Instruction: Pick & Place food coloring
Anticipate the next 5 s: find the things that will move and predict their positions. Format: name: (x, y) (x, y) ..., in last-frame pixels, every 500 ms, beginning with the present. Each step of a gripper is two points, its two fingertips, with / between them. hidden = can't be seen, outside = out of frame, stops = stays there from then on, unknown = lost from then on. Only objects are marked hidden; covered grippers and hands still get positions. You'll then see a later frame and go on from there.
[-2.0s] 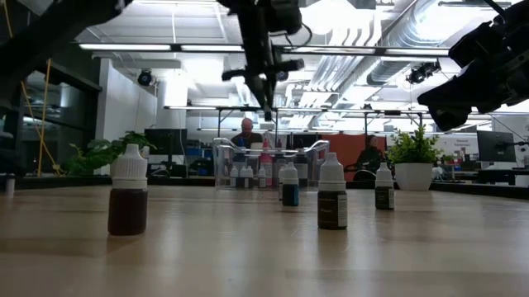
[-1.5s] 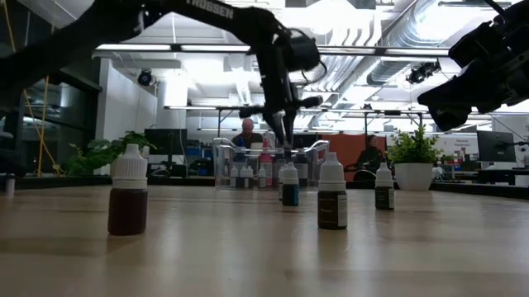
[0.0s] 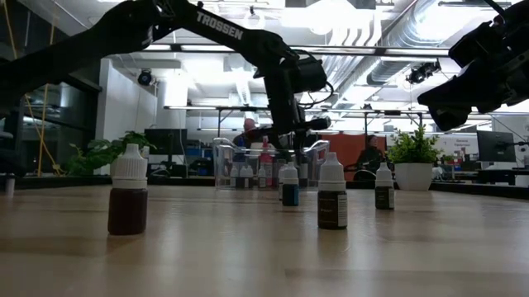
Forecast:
robot's left gripper: (291, 165)/(298, 165) (293, 175)/(300, 175) (294, 177)/(302, 176) (293, 173)/(308, 172) (292, 139)/(306, 137) (283, 81)/(295, 77) (280, 54)/(287, 46) (273, 45)/(277, 34) (246, 21)/(242, 1) (193, 21)/outside (174, 81)/(209, 63)

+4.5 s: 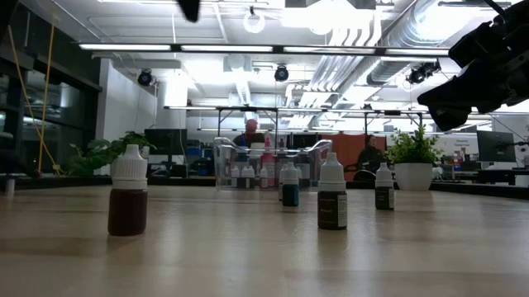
red food coloring bottle: (128, 191) (128, 191) (128, 191) (130, 192) (132, 192) (139, 163) (153, 90) (167, 16) hidden (235, 6) (237, 36)
robot's left gripper: (193, 21)/outside (174, 81)/(209, 63) (112, 136)/(149, 125) (117, 175)/(161, 163) (107, 182)/(148, 174) (115, 180)/(138, 175) (123, 177)/(132, 175) (147, 36)/(153, 28) outside outside (234, 36)/(234, 33)

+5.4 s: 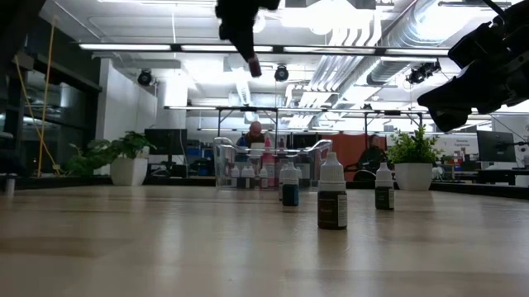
red food coloring bottle: (252, 64) (257, 109) (271, 143) (264, 154) (260, 159) (263, 167) (265, 172) (265, 174) stops
robot's left gripper: (251, 61)/(251, 60) (254, 107)/(257, 106) (270, 139)/(273, 139) (260, 150)/(263, 150) (258, 156)/(262, 156) (259, 161)/(263, 161) (261, 167)/(264, 167) (258, 167)/(266, 167) (260, 164)/(267, 164) (279, 129)/(286, 127) (276, 75)/(281, 72)

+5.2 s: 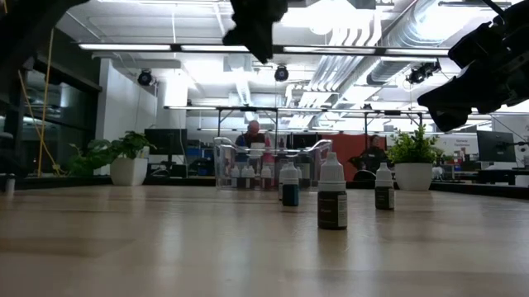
robot's left gripper: (266, 63)/(271, 59) (243, 36)/(245, 31) (249, 50)/(249, 43) (267, 46)/(268, 34) (281, 59)/(280, 47) (301, 93)/(303, 83) (308, 121)/(311, 98) (327, 147)/(328, 134) (330, 180)/(322, 182) stops

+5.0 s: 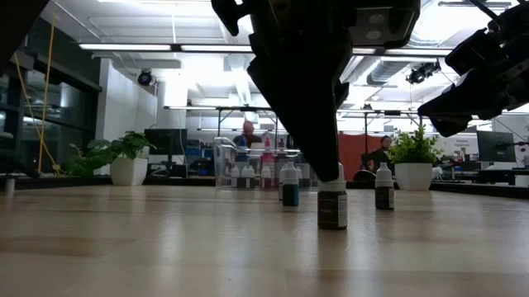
dark brown food coloring bottle: (332, 193) (336, 193) (338, 128) (321, 66) (262, 42) (256, 67) (265, 104) (275, 133) (281, 158) (282, 168) (283, 174)
robot's left gripper: (330, 181)/(326, 180) (332, 179)/(332, 178) (355, 135)/(358, 133) (321, 57)/(324, 52) (252, 31)/(255, 28) (255, 62)/(258, 61) (266, 98)/(269, 98) (274, 132)/(277, 132) (283, 156)/(286, 156) (282, 166)/(285, 166) (282, 170)/(285, 170)

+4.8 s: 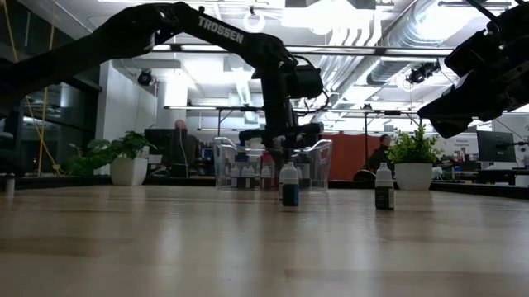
robot's left gripper: (282, 170)/(285, 170) (282, 173)/(286, 173) (281, 175)/(291, 175) (285, 170)/(296, 169) (287, 132)/(296, 130) (270, 97)/(278, 94) (269, 68)/(272, 61) (283, 82)/(279, 76) (348, 96)/(341, 90) (368, 134)/(366, 131) (379, 166)/(379, 164)

